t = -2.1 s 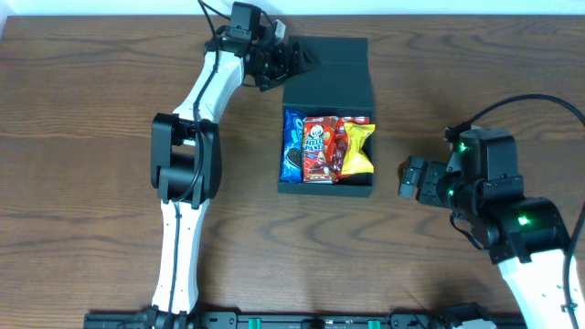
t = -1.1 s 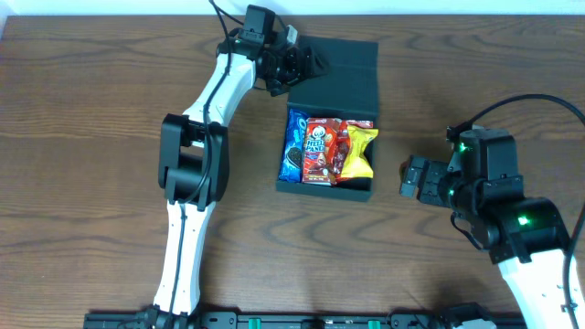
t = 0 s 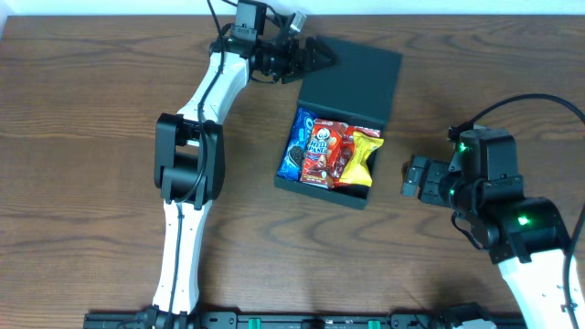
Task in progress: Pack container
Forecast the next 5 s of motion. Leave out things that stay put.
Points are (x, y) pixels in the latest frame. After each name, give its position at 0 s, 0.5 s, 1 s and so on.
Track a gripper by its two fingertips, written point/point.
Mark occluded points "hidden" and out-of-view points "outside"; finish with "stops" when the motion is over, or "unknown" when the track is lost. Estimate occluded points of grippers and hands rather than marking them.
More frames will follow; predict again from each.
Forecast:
robot's left gripper: (314, 70)/(335, 62) (301, 79)/(327, 76) (287, 62)/(317, 63) (287, 77)/(316, 73) (308, 79)/(337, 76) (304, 80)/(334, 74) (311, 85)/(339, 78) (334, 86)/(358, 80) (335, 80)/(357, 74) (329, 78)/(354, 78) (318, 78)/(346, 83)

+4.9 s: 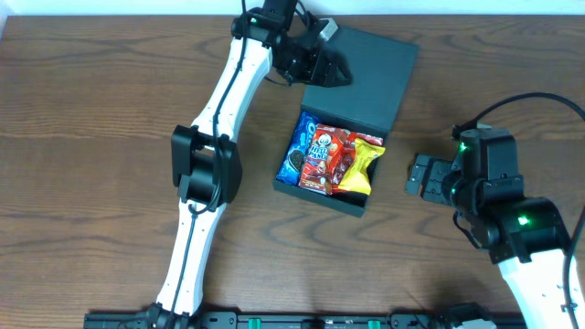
dark green box with hinged lid: (346, 119) (348, 115) (340, 133) (330, 169) stops
robot's left gripper: (322, 79)/(349, 83) (313, 70)/(344, 78) (298, 89)/(332, 97) (274, 85)/(315, 100) (241, 79)/(290, 91) (178, 113)/(233, 117) (128, 158)/(178, 146) (204, 172)/(249, 179) (223, 191)/(265, 204) (230, 198)/(272, 213) (228, 197)/(271, 212)
robot's right gripper: (412, 165)/(460, 175) (412, 164)/(461, 175) (414, 164)/(463, 175) (410, 165)/(458, 176) (397, 168)/(443, 177) (353, 179)/(397, 178) (346, 178)/(393, 173) (339, 178)/(385, 174) (352, 170)/(399, 170) (356, 173)/(401, 174) (356, 186)/(400, 188)

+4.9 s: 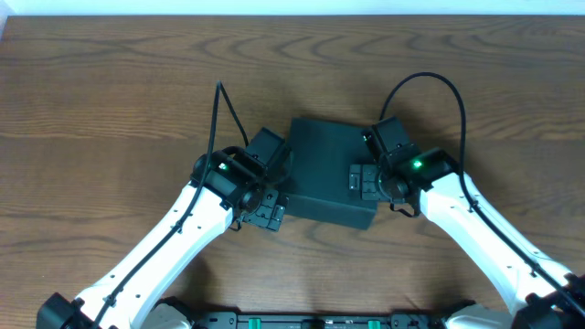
robot's left gripper: (228, 198)/(271, 214) (228, 204)/(270, 218) (236, 197)/(277, 209) (248, 176)/(291, 186) stops
robot's right gripper: (356, 186)/(401, 188) (356, 186)/(400, 188) (356, 186)/(400, 188) (356, 186)/(400, 188) (355, 186)/(400, 188) (353, 189)/(397, 191) (339, 218)/(385, 213) (349, 235)/(394, 237) (357, 229)/(402, 235) (359, 231)/(402, 239) (363, 221)/(406, 229)

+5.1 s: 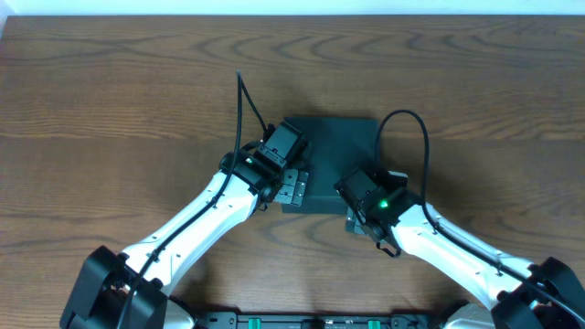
robot's left gripper: (252, 175)/(293, 186) (252, 176)/(292, 186) (252, 176)/(292, 187) (251, 177)/(292, 187) (250, 178)/(291, 188) (236, 186)/(280, 196) (254, 198)/(294, 213) (247, 205)/(286, 215) (250, 195)/(290, 202) (243, 193)/(286, 200) (216, 178)/(266, 190)
robot's right gripper: (363, 217)/(406, 226) (358, 208)/(401, 218) (355, 194)/(399, 206) (368, 188)/(411, 202) (368, 183)/(411, 198) (367, 181)/(410, 196) (367, 181)/(409, 196) (367, 181)/(409, 195) (366, 180)/(409, 195) (367, 183)/(411, 195) (391, 186)/(443, 190)

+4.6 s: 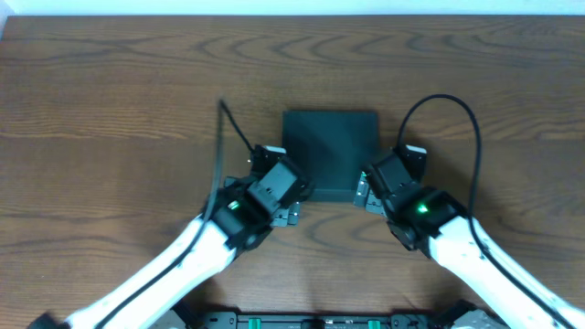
robot's left gripper: (241, 188)/(286, 196) (204, 180)/(256, 192) (187, 197)/(238, 213) (182, 197)/(234, 213) (182, 197)/(234, 213) (182, 197)/(234, 213) (182, 197)/(234, 213) (182, 197)/(234, 213) (181, 198)/(233, 214) (175, 230)/(222, 238) (171, 243)/(215, 244)
robot's right gripper: (369, 184)/(414, 195) (399, 194)/(453, 197) (414, 216)/(468, 215) (413, 216)/(468, 216) (434, 212)/(490, 218) (438, 235)/(489, 241) (425, 244)/(473, 248) stops

